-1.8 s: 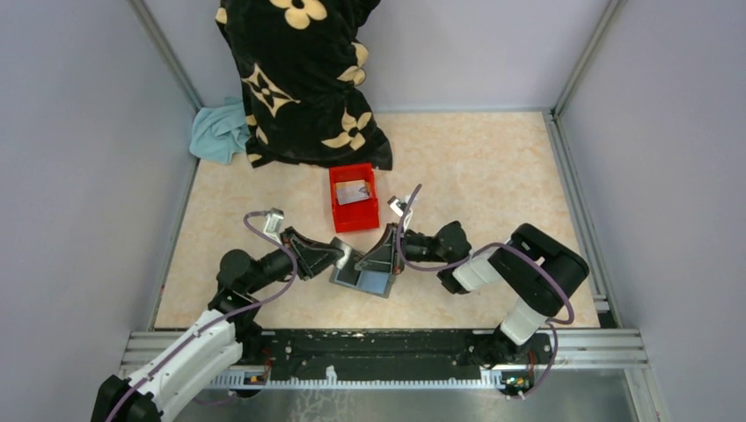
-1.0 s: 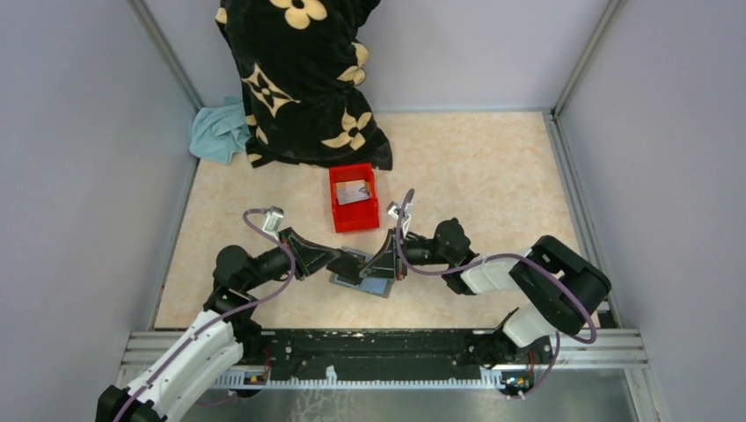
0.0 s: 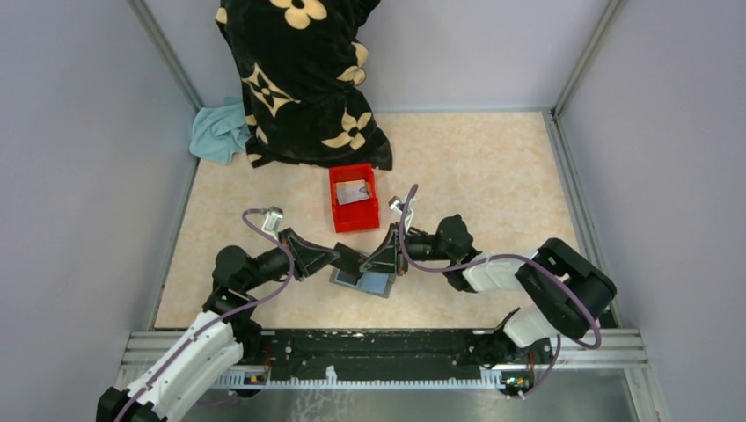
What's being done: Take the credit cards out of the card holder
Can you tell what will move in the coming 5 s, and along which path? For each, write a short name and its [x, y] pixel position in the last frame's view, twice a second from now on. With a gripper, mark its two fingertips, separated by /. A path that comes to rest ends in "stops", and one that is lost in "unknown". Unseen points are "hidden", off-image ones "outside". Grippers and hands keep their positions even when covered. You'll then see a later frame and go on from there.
black credit card: [349, 259] [346, 227] [347, 206] [349, 187] [353, 178] [357, 181] [357, 183] [354, 187] stops
robot's left gripper: [339, 252]/[339, 252] [336, 226]/[336, 226] [334, 171]/[334, 171] [340, 165]/[340, 165] [347, 173]/[347, 173] [352, 173]/[352, 173] [352, 174]/[356, 172] [344, 169]/[350, 167] [346, 168]/[346, 168] [344, 235]/[344, 235] [325, 232]/[341, 231]
robot's right gripper: [359, 267]/[359, 267] [378, 249]/[382, 243] [384, 247]/[393, 240] [389, 252]/[398, 245] [389, 251]/[398, 244] [391, 249]/[401, 242] [392, 248]/[402, 242] [392, 248]/[401, 242] [397, 245]/[397, 245] [366, 282]/[366, 282] [360, 299]/[360, 299]

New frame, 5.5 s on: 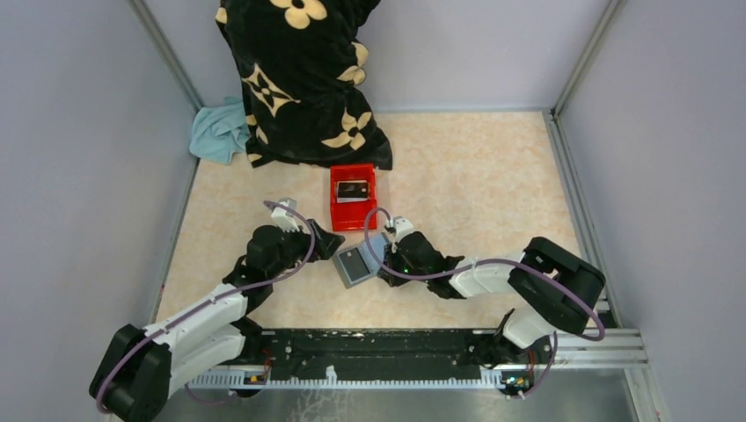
robot's left gripper: [323, 238]/[343, 237] [344, 241]/[344, 241] [347, 265]/[347, 265] [348, 271]/[348, 271] stops
robot's right gripper: [378, 273]/[378, 273] [372, 257]/[372, 257] [362, 246]/[363, 245] [361, 249]/[363, 249] [363, 251]/[367, 249] [362, 261]/[366, 259] [361, 263]/[365, 261] [362, 262]/[364, 261] [358, 269]/[360, 268] [358, 269]/[360, 268] [364, 257]/[365, 257]

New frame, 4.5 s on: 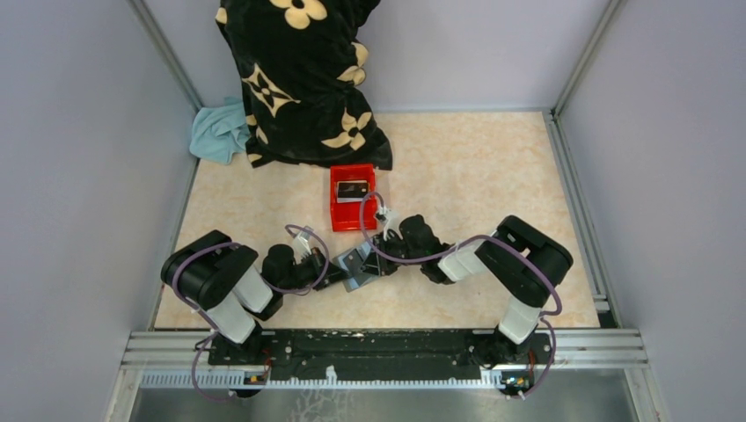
black credit card: [358, 266] [364, 257] [372, 250] [372, 264] [372, 277] [371, 279] [371, 254] [363, 224] [355, 193] stops
robot's left gripper: [352, 273]/[352, 273] [352, 274]/[352, 274] [350, 274]/[354, 272] [353, 247]/[363, 253] [360, 266]/[362, 268] [359, 272]/[359, 272] [360, 252]/[360, 252] [348, 182]/[348, 182] [343, 181]/[343, 181] [349, 176]/[349, 176] [350, 179]/[352, 178]
robot's right gripper: [358, 269]/[360, 268] [364, 257]/[365, 257] [374, 249]/[374, 249] [375, 261]/[375, 261] [373, 277]/[373, 277] [371, 277]/[371, 277] [379, 256]/[384, 253] [394, 252]/[401, 250] stops

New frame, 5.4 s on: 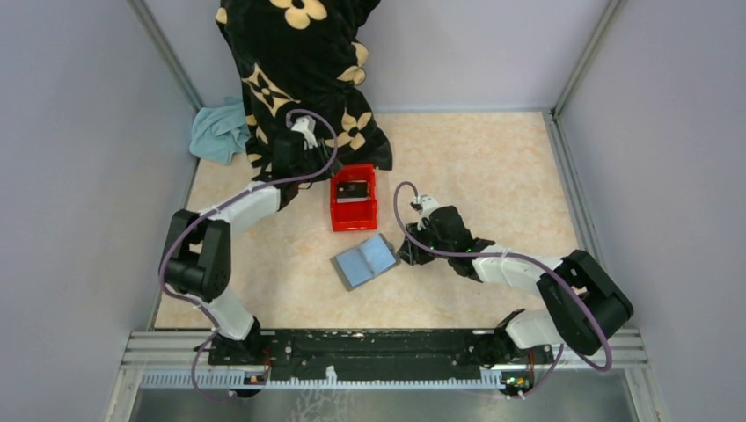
grey-blue card holder: [365, 261] [365, 261] [362, 264] [360, 269] [364, 272] [360, 274] [352, 275] stops
robot's left gripper: [333, 166]/[341, 165] [349, 199]/[349, 199] [335, 248]/[335, 248] [336, 263]/[336, 263] [332, 267]/[332, 267] [329, 278]/[329, 278] [329, 279]/[329, 279] [330, 278]/[330, 278] [322, 273]/[322, 273] [314, 271]/[314, 271] [302, 267]/[302, 267]
robot's right gripper: [398, 253]/[403, 251] [395, 249]/[396, 248] [380, 251]/[386, 248] [380, 268]/[380, 268] [378, 272]/[378, 272] [383, 275]/[383, 275] [366, 276]/[366, 276] [367, 282]/[383, 272] [342, 279]/[357, 269] [327, 280]/[344, 269] [317, 286]/[339, 271]

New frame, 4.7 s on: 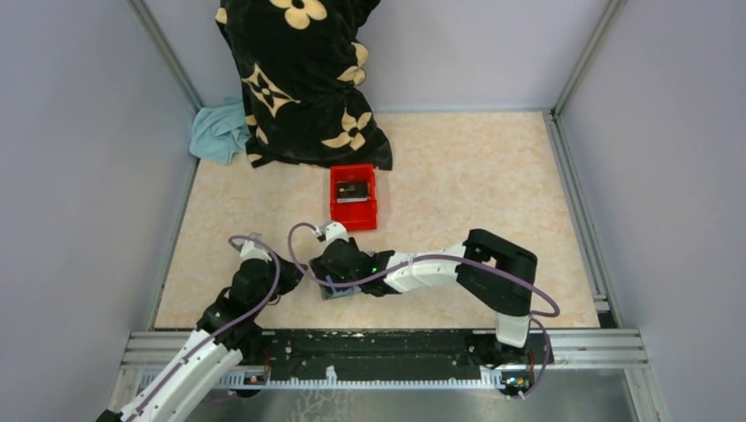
robot's left gripper: [305, 266]/[305, 266] [302, 267]/[302, 267] [303, 268]/[303, 268] [305, 268]/[305, 268] [308, 268]/[308, 268] [313, 269]/[313, 269] [330, 268]/[330, 268] [334, 271]/[334, 271] [333, 273]/[333, 273] [332, 273]/[332, 273] [319, 266]/[337, 263]
robot's right gripper: [321, 284]/[343, 270] [326, 282]/[338, 273] [335, 279]/[339, 276] [341, 278]/[341, 278] [335, 271]/[349, 265] [339, 266]/[356, 259] [368, 265]/[379, 261] [361, 273]/[384, 266] [360, 268]/[369, 264] [354, 270]/[377, 262] [382, 253]/[408, 248]

